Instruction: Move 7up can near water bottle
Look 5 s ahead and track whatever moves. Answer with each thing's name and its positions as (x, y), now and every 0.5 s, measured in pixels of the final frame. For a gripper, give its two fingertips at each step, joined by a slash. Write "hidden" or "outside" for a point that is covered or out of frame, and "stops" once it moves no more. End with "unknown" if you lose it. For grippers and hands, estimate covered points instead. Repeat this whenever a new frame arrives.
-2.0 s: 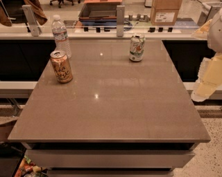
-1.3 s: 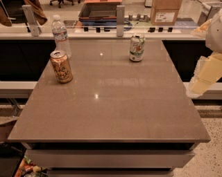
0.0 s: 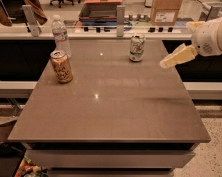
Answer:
white and green 7up can: (137, 48) (137, 48) (137, 48) (137, 48) (137, 48) (137, 48) (137, 48) (137, 48) (137, 48) (135, 48) (132, 49)
robot gripper: (162, 65)/(187, 25) (162, 65)/(187, 25) (155, 62)/(181, 26) (147, 58)/(173, 28) (142, 54)/(168, 29) (138, 51)/(163, 29) (133, 50)/(156, 30) (126, 51)/(148, 33) (124, 50)/(142, 35) (124, 48)/(137, 37) (125, 46)/(132, 39)

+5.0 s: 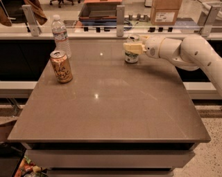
white and green 7up can: (132, 49) (130, 48) (126, 44) (117, 37) (106, 33) (96, 37) (88, 41) (84, 43) (79, 45) (76, 47) (75, 47)
robot gripper: (125, 46)/(132, 39) (122, 45)/(130, 38) (118, 42)/(125, 34) (110, 35)/(117, 26) (98, 32)/(105, 22) (89, 36)/(95, 26) (80, 40)/(87, 31) (76, 42)/(83, 33) (71, 44)/(78, 35) (67, 45)/(74, 36) (66, 45)/(73, 36)

